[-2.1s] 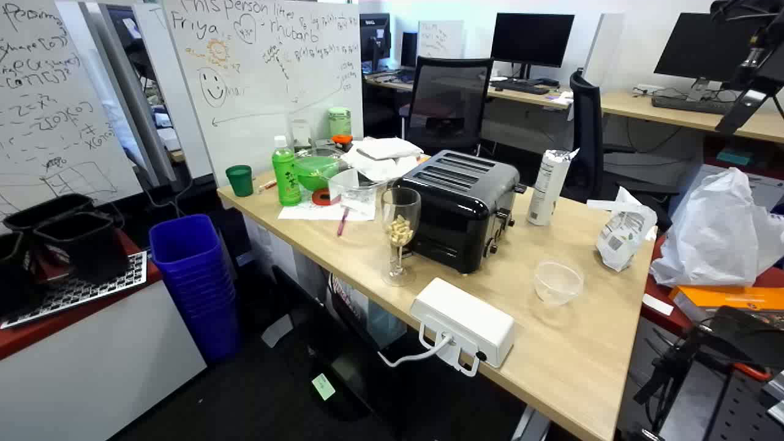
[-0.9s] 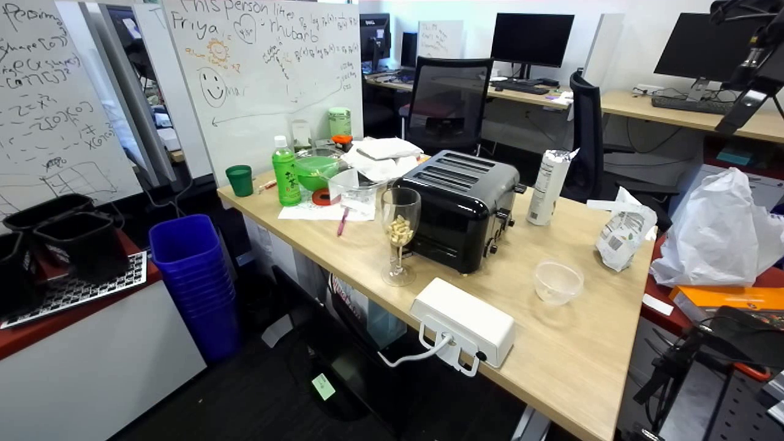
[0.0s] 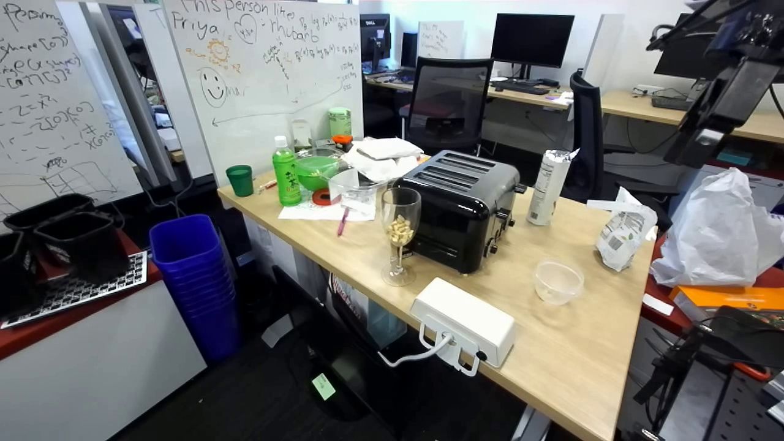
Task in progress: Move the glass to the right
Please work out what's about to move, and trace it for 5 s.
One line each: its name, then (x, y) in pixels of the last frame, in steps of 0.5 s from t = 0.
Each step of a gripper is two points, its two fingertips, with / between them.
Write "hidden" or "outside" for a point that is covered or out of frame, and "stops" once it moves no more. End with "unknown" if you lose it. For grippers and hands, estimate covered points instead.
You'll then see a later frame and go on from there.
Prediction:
black robot gripper: (690, 165)/(670, 158) (665, 162)/(649, 156) (591, 157)/(587, 151) (517, 152)/(524, 145) (461, 149)/(479, 142) (434, 150)/(461, 142) (419, 152)/(449, 142) (396, 173)/(425, 155) (390, 196)/(412, 175) (392, 211)/(408, 188) (394, 217)/(407, 194)

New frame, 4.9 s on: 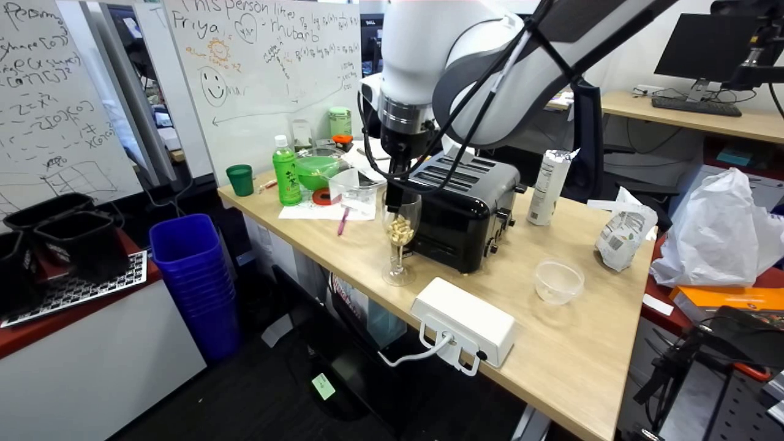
clear wine glass with nuts: (399, 234) (399, 234) (399, 234) (398, 231) (393, 214) (395, 182) (425, 145) (475, 125) (542, 131) (582, 157) (578, 198)
black robot gripper: (392, 213)/(407, 191) (397, 227)/(407, 203) (396, 233)/(405, 211) (394, 225)/(400, 216) (384, 211)/(390, 205) (384, 177)/(390, 173) (416, 134)/(422, 132) (468, 109)/(474, 108) (535, 113)/(541, 113) (573, 136)/(579, 136) (565, 176)/(571, 176)

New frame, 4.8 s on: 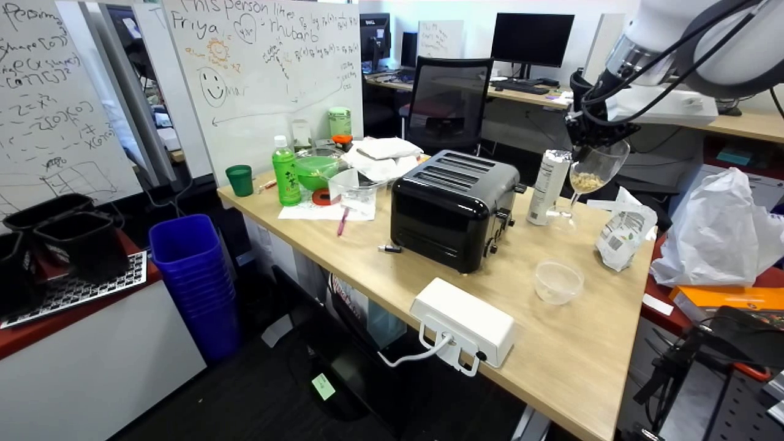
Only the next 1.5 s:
clear wine glass with nuts: (588, 183) (564, 220) (556, 222) (548, 221)
black robot gripper: (576, 160)/(582, 160) (549, 198)/(556, 199) (532, 190)/(551, 195) (515, 179)/(548, 186)

